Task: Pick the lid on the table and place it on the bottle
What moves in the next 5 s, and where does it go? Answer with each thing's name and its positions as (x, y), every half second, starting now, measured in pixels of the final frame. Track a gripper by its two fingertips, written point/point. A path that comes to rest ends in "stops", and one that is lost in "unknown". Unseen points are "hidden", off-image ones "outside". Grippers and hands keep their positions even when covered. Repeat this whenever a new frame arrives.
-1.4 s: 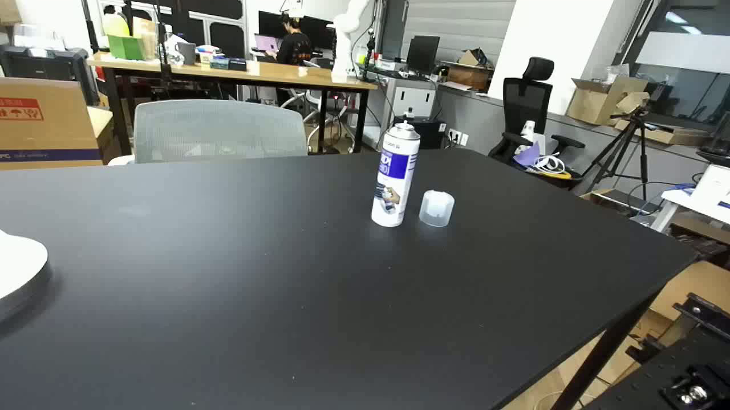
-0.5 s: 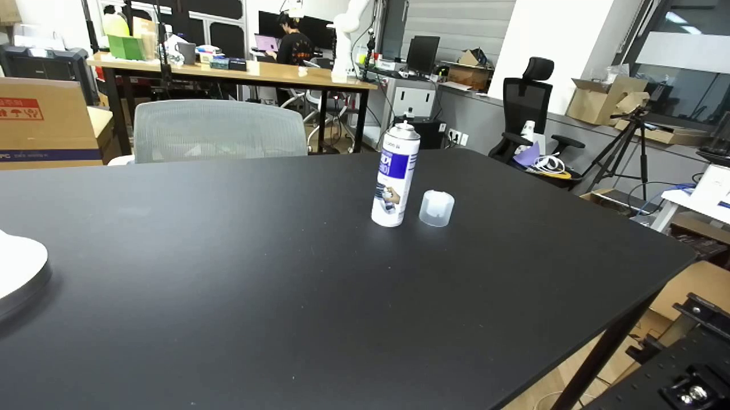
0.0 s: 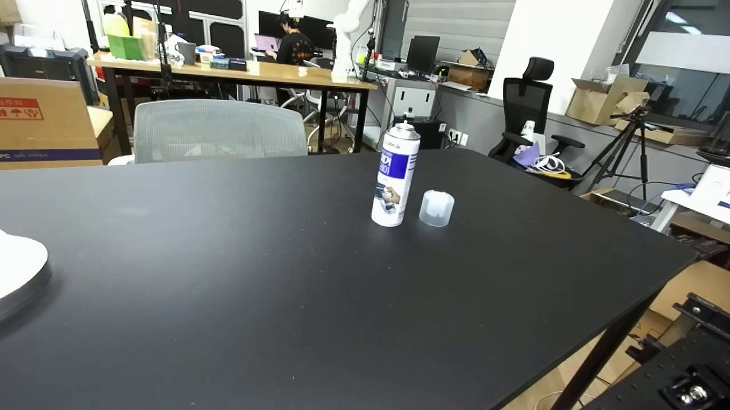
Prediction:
gripper: outside (552, 22)/(524, 10) (542, 44)/(527, 36) (510, 77)/(491, 81) (496, 113)/(483, 123) (487, 125)/(474, 136) (465, 157)/(453, 172) (456, 175)/(444, 189) (449, 181)/(438, 196) (445, 190)/(436, 205) (445, 199)/(439, 209)

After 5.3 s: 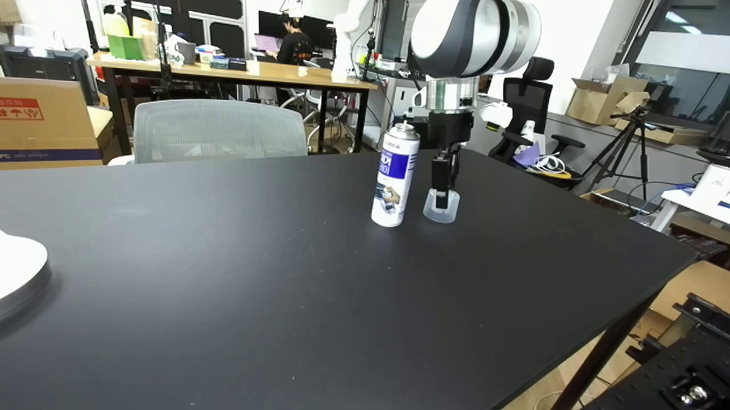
translucent plastic lid: (441, 205) (453, 155) (447, 101) (428, 89) (416, 95) (407, 102) (408, 105) (409, 108) (406, 113) stops
gripper: (449, 197)/(443, 207) (465, 152)/(457, 159) (459, 91)/(447, 96) (435, 77)/(421, 81) (426, 95)/(412, 99) (415, 102)/(399, 104) (418, 101)/(401, 102) (421, 104)/(404, 105) (418, 109)/(400, 111) stops

